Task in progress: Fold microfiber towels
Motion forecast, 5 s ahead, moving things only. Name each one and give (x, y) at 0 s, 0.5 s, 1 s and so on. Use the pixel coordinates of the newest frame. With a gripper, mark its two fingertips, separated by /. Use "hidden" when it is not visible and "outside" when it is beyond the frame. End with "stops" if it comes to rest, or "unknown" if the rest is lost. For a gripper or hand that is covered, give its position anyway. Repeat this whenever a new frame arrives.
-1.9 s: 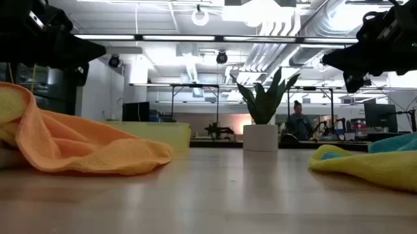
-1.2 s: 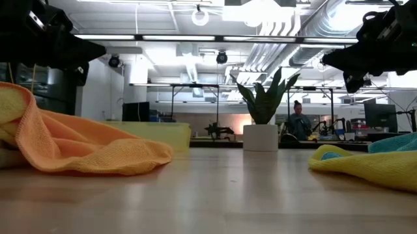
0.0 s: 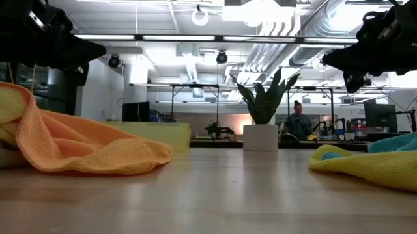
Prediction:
teal microfiber towel: (388, 148) (388, 148) (388, 148) (388, 148) (388, 148) (388, 148) (388, 148) (388, 148) (388, 148) (388, 138) (301, 112)
robot's left gripper: (105, 51)/(105, 51) (105, 51)/(105, 51) (105, 51)/(105, 51) (106, 38)/(106, 38) outside outside (134, 10)/(134, 9) (134, 12)/(134, 11) (134, 12)/(134, 11) (134, 12)/(134, 11) (139, 5)/(139, 5)
robot's right gripper: (322, 61)/(322, 61) (322, 61)/(322, 61) (319, 47)/(319, 47) outside outside (299, 51)/(303, 55) (384, 132)/(403, 128) (381, 151)/(400, 148) (387, 157)/(400, 154) (356, 129)/(356, 129) (257, 33)/(257, 33)

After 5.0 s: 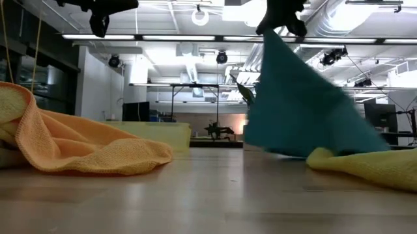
teal microfiber towel: (301, 112) (275, 117) (272, 117) (272, 117) (267, 111) (239, 81) (225, 66) (259, 91) (260, 88) (265, 105) (275, 124)
robot's left gripper: (139, 5)/(139, 5) (179, 52)/(181, 46) (225, 96)/(232, 90) (224, 130)/(231, 128) (222, 136)/(222, 136) (199, 55)/(199, 55) outside (205, 40)/(205, 40) (202, 41)/(202, 41) (197, 63)/(197, 63) (190, 105)/(190, 105)
robot's right gripper: (257, 33)/(257, 33) (251, 32)/(251, 32) (249, 29)/(249, 29) (248, 28)/(248, 28) (248, 28)/(248, 28) (254, 9)/(254, 9) (283, 32)/(283, 32) (301, 43)/(301, 43) (305, 34)/(305, 34) (319, 64)/(319, 64) (336, 94)/(336, 94)

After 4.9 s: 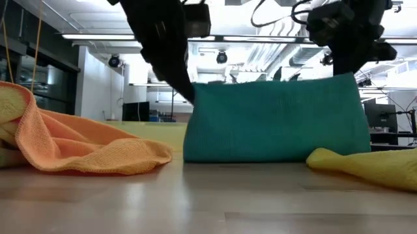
teal microfiber towel: (277, 122) (268, 133) (265, 138) (263, 142) (266, 149) (268, 153) (268, 153) (268, 153) (274, 153) (295, 152) (330, 144)
robot's left gripper: (191, 100)/(191, 100) (188, 112)/(188, 112) (187, 128)/(187, 128) (186, 127)/(186, 127) (178, 125)/(181, 127) (197, 61)/(202, 52) (185, 32)/(185, 18) (186, 36)/(186, 22) (184, 40)/(184, 27) (182, 46)/(182, 33) (182, 46)/(183, 35)
robot's right gripper: (337, 88)/(337, 88) (324, 119)/(324, 119) (318, 131)/(318, 131) (314, 131)/(314, 131) (308, 128)/(320, 130) (320, 120)/(332, 125) (323, 140)/(337, 145) (325, 155)/(340, 158) (333, 161)/(343, 162) (356, 153)/(356, 153) (361, 126)/(361, 126)

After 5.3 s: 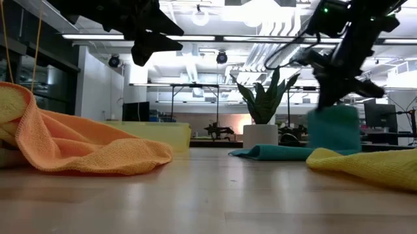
teal microfiber towel: (315, 139) (295, 132) (270, 135) (253, 143) (242, 151) (242, 151) (242, 151) (242, 150) (274, 148) (281, 144) (257, 84)
robot's left gripper: (182, 47)/(183, 35) (182, 49)/(184, 37) (182, 49)/(183, 38) (181, 51)/(184, 40) (181, 51)/(183, 41) (178, 33)/(177, 20) (177, 31)/(177, 17) (177, 30)/(178, 17) (176, 32)/(177, 19) (176, 32)/(176, 20) (192, 9)/outside
robot's right gripper: (317, 112)/(317, 112) (278, 106)/(278, 106) (251, 112)/(251, 112) (228, 113)/(230, 117) (209, 85)/(221, 110) (259, 114)/(269, 120) (266, 141)/(278, 148) (267, 156)/(276, 159) (298, 146)/(298, 146) (301, 133)/(301, 133) (263, 56)/(263, 56)

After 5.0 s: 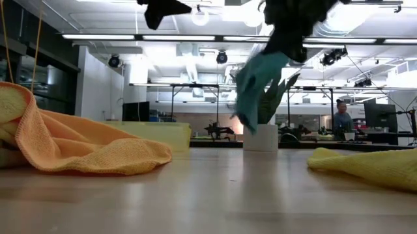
teal microfiber towel: (257, 84) (238, 66) (215, 51) (210, 38) (212, 42) (183, 62) (158, 70) (152, 98) (160, 115) (163, 120) (162, 125)
robot's left gripper: (192, 9)/outside (206, 24)/(204, 6) (216, 24)/outside (214, 29)/(201, 1) (212, 24)/(205, 9) (194, 37)/(194, 37) (158, 49)/(158, 49) (155, 83)/(155, 83) (156, 101)/(156, 101) (166, 100)/(166, 100) (164, 116)/(164, 116)
robot's right gripper: (263, 56)/(263, 56) (246, 34)/(246, 34) (225, 17)/(225, 17) outside (226, 10)/(226, 10) (227, 22)/(226, 24) (244, 48)/(244, 54) (244, 51)/(245, 56) (243, 51)/(245, 56) (237, 48)/(240, 53) (236, 47)/(239, 53)

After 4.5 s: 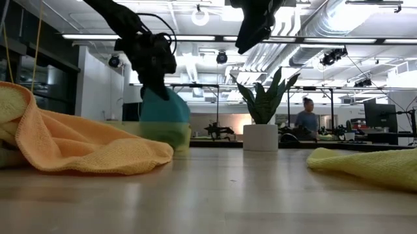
teal microfiber towel: (163, 120) (162, 125) (161, 130) (159, 135) stops
robot's left gripper: (166, 100)/(166, 100) (164, 116)/(164, 116) (159, 132)/(160, 132) (158, 126)/(160, 125) (161, 108)/(164, 104) (177, 54)/(177, 54) outside stops
robot's right gripper: (237, 48)/(240, 53) (236, 47)/(239, 53) (234, 46)/(237, 52) (230, 44)/(234, 50) (230, 44)/(234, 50) (250, 50)/(250, 56) (282, 38)/(284, 51) (386, 94)/(393, 99) (416, 125)/outside outside outside

